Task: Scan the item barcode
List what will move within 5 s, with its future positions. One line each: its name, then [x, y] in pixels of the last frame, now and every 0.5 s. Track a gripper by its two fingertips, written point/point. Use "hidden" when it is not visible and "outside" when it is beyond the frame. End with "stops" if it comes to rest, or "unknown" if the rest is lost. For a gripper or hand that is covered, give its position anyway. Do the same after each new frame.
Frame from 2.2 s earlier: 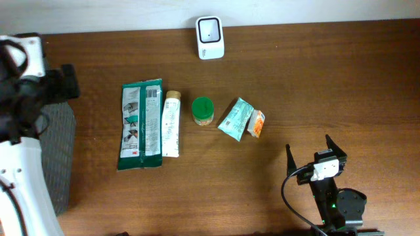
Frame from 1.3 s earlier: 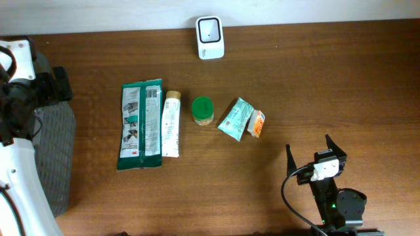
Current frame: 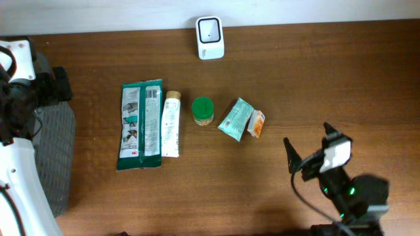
small orange tissue pack: [256, 123] [256, 123] [256, 123] [256, 123] [258, 123] [267, 123] hidden hidden hidden hidden hidden
robot's right gripper: [280, 141]/[314, 127] [268, 112]/[296, 102] [246, 118]/[275, 121] [242, 116]/[265, 119] [251, 126]/[270, 129] [271, 124]/[291, 129] [272, 116]/[289, 119] [264, 120]/[278, 122] [251, 131]/[265, 127] [264, 132]/[265, 131] [260, 113]/[261, 113]

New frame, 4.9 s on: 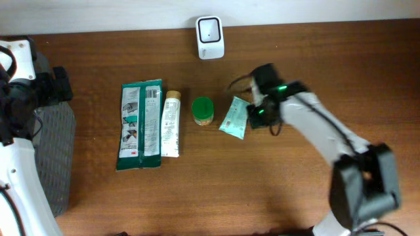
small orange tissue pack: hidden [262, 125] [266, 124] [270, 123] [271, 124] [272, 115] [272, 104] [264, 99] [244, 53] hidden [213, 25]
robot's right gripper: [256, 120]/[256, 120] [261, 127]/[262, 127] [283, 125]/[292, 131] [271, 124]/[281, 128] [273, 129]/[277, 130] [273, 118]/[273, 118] [272, 112]/[272, 112] [271, 106]/[271, 106] [248, 70]/[248, 70] [231, 20]/[231, 20] [219, 27]/[219, 27]

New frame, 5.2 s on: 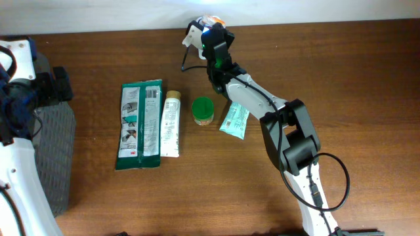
small orange tissue pack: [213, 25] hidden [285, 49] [320, 95] [320, 110] [325, 118] [326, 119] [326, 119] hidden hidden hidden
light teal wipes packet: [236, 117] [236, 117] [236, 117] [236, 117] [236, 117] [236, 117] [237, 118] [237, 118] [252, 116] [249, 116] [247, 116]
robot's right gripper: [219, 27]/[219, 27] [220, 38]/[220, 37] [305, 68]/[305, 68] [315, 108]/[315, 108] [312, 111]/[323, 115] [253, 80]/[265, 76] [240, 106]/[250, 99] [240, 112]/[246, 108] [267, 103]/[267, 103] [251, 108]/[260, 111] [252, 103]/[263, 103]

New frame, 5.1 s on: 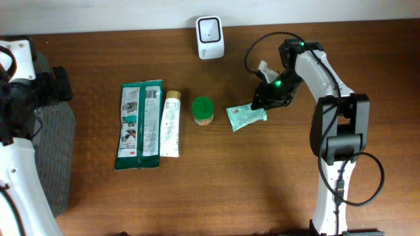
light teal wipes packet: [246, 116] [246, 116] [247, 111] [250, 101] [251, 91] [243, 80] [231, 59] [214, 22] [213, 18] [214, 20] [221, 25]
robot's right gripper: [252, 108]/[260, 109] [255, 110]/[268, 111] [249, 111]/[258, 112] [254, 112]/[254, 112] [262, 84]/[262, 84] [268, 82]/[269, 82] [241, 56]/[241, 56] [221, 9]/[221, 9] [218, 17]/[218, 17] [216, 18]/[216, 18] [222, 19]/[222, 19]

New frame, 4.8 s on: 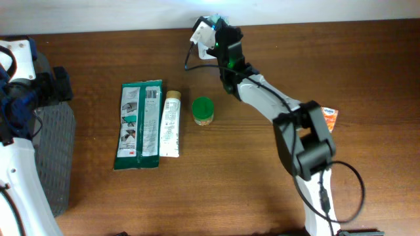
light teal wipes packet: [215, 24] [238, 39] [276, 92] [284, 120] [291, 122] [291, 122] hidden [291, 122] [291, 122] hidden hidden
small jar with green lid: [203, 111] [203, 111] [203, 111] [203, 111] [203, 111] [203, 111] [203, 111] [204, 111] [207, 113] [212, 122] [218, 132]
robot's right gripper: [220, 24]/[220, 24] [254, 38]/[254, 38] [285, 97]/[285, 97] [292, 116]/[298, 117] [273, 98]/[296, 99] [210, 96]/[236, 87] [188, 106]/[213, 95] [191, 108]/[211, 101] [193, 109]/[211, 104] [200, 117]/[217, 110] [203, 131]/[221, 111]

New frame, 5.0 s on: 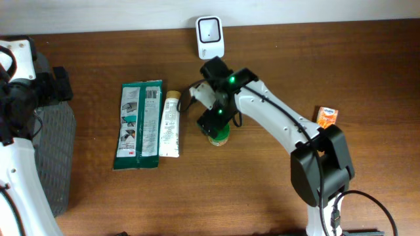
small jar with green lid: [218, 132] [218, 132] [218, 132] [218, 132] [218, 132] [220, 131] [219, 123] stops
robot's right gripper: [203, 131]/[221, 111] [206, 106]/[235, 113] [205, 121]/[234, 129] [203, 126]/[232, 132] [205, 126]/[231, 132] [211, 128]/[225, 130] [208, 124]/[220, 116] [209, 124]/[222, 112] [207, 128]/[226, 109] [206, 122]/[224, 100] [208, 128]/[223, 105]

